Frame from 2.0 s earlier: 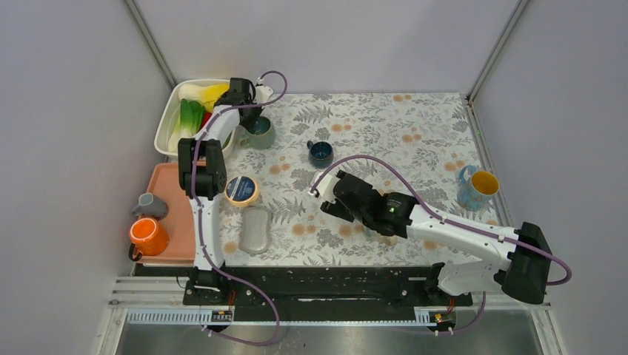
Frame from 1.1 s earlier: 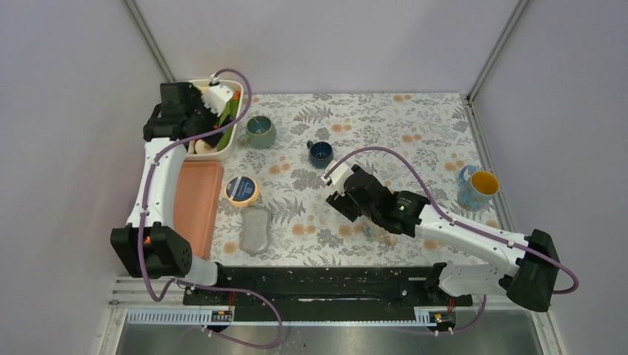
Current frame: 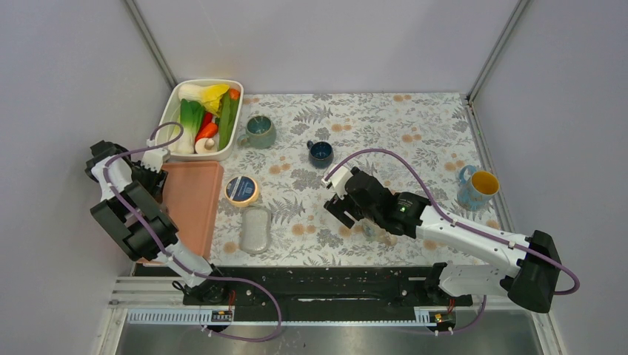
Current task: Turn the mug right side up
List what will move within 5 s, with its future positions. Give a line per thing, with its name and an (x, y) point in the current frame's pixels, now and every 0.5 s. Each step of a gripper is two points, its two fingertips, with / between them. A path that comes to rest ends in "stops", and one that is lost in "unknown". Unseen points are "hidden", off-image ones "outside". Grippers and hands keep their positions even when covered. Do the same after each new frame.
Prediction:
grey mug: (155, 207) hidden (155, 207) (155, 207) hidden (162, 208) (162, 208) (165, 209) (170, 211) (185, 210) (191, 210)
robot's left gripper: (150, 196)/(162, 201) (185, 194)/(197, 200) (138, 193)/(165, 201) (143, 202)/(157, 206) (171, 198)/(172, 198) (175, 188)/(188, 194) (149, 190)/(160, 192) (137, 198)/(137, 198) (154, 214)/(154, 214) (186, 197)/(187, 198) (188, 148)/(210, 161)

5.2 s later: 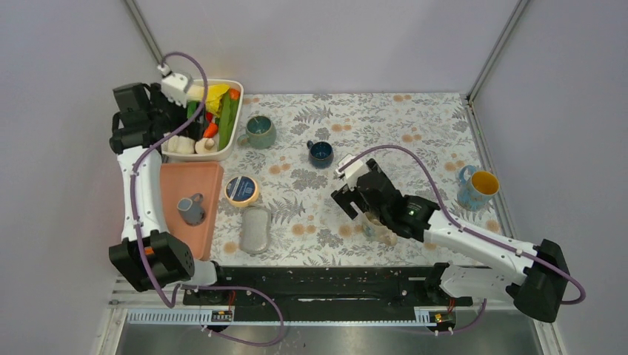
grey mug: (191, 210) (191, 210) (191, 210) (191, 210) (199, 198) (214, 180) (248, 163) (263, 159) (266, 157) hidden hidden
robot's left gripper: (181, 112)/(209, 123) (197, 166)/(222, 170) (188, 186)/(206, 196) (190, 194)/(200, 200) (197, 191)/(199, 191) (210, 165)/(212, 166) (245, 145)/(247, 145) (264, 140)/(265, 140) (270, 140)/(271, 141) (257, 139)/(277, 150) (252, 142)/(273, 154)
robot's right gripper: (346, 197)/(368, 177) (352, 183)/(378, 166) (353, 185)/(378, 168) (353, 186)/(378, 169) (353, 186)/(377, 169) (312, 184)/(332, 165) (272, 166)/(286, 156) (271, 159)/(278, 155) (273, 164)/(273, 164) (305, 195)/(305, 195) (317, 234)/(317, 234)

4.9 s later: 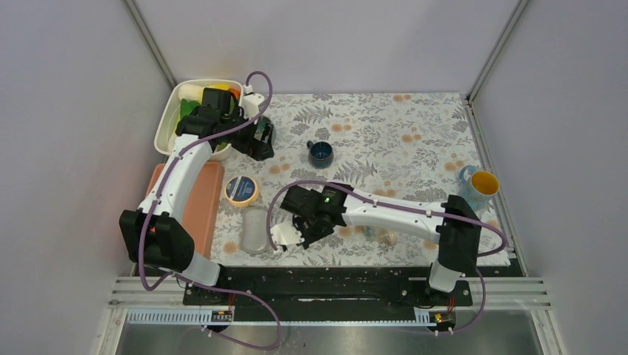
orange mug: hidden hidden hidden (148, 237) (156, 227) (164, 217) (180, 198) (187, 190) (190, 184) (210, 156) (249, 132)
robot's left gripper: (253, 142)/(274, 154) (243, 147)/(264, 160) (189, 159)/(215, 169) (115, 228)/(141, 233) (125, 255)/(144, 258) (147, 239)/(148, 239) (166, 215)/(172, 216) (167, 206)/(180, 207) (178, 199)/(181, 199) (195, 172)/(198, 172) (252, 153)/(254, 153)
robot's right gripper: (317, 231)/(317, 231) (322, 246)/(318, 239) (320, 240)/(311, 221) (309, 232)/(302, 207) (310, 233)/(303, 207) (311, 235)/(305, 210) (314, 238)/(308, 213) (315, 239)/(310, 214) (316, 240)/(311, 215) (277, 192)/(292, 169) (269, 146)/(285, 143)

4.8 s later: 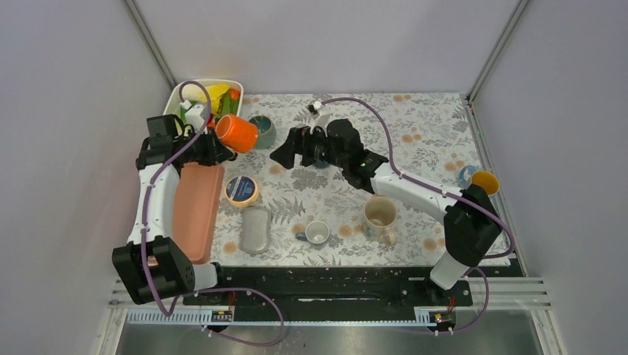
orange mug: (237, 133) (270, 129) (287, 136) hidden hidden hidden hidden (287, 202) (275, 193) (264, 187) (263, 185)
robot's left gripper: (230, 153)/(232, 153) (265, 151)/(266, 152) (247, 154)/(266, 164) (225, 149)/(248, 157) (234, 153)/(257, 162) (250, 157)/(271, 169) (265, 163)/(284, 178) (280, 189)/(284, 193) (259, 180)/(260, 181) (235, 159)/(256, 169) (211, 156)/(240, 160)
robot's right gripper: (270, 156)/(290, 149) (270, 137)/(276, 136) (284, 147)/(285, 146) (305, 201)/(305, 200) (305, 213)/(305, 212) (305, 215)/(296, 204) (310, 214)/(305, 192) (341, 208)/(348, 188) (381, 166)/(400, 158) (401, 160)/(427, 158) (420, 170)/(451, 175)

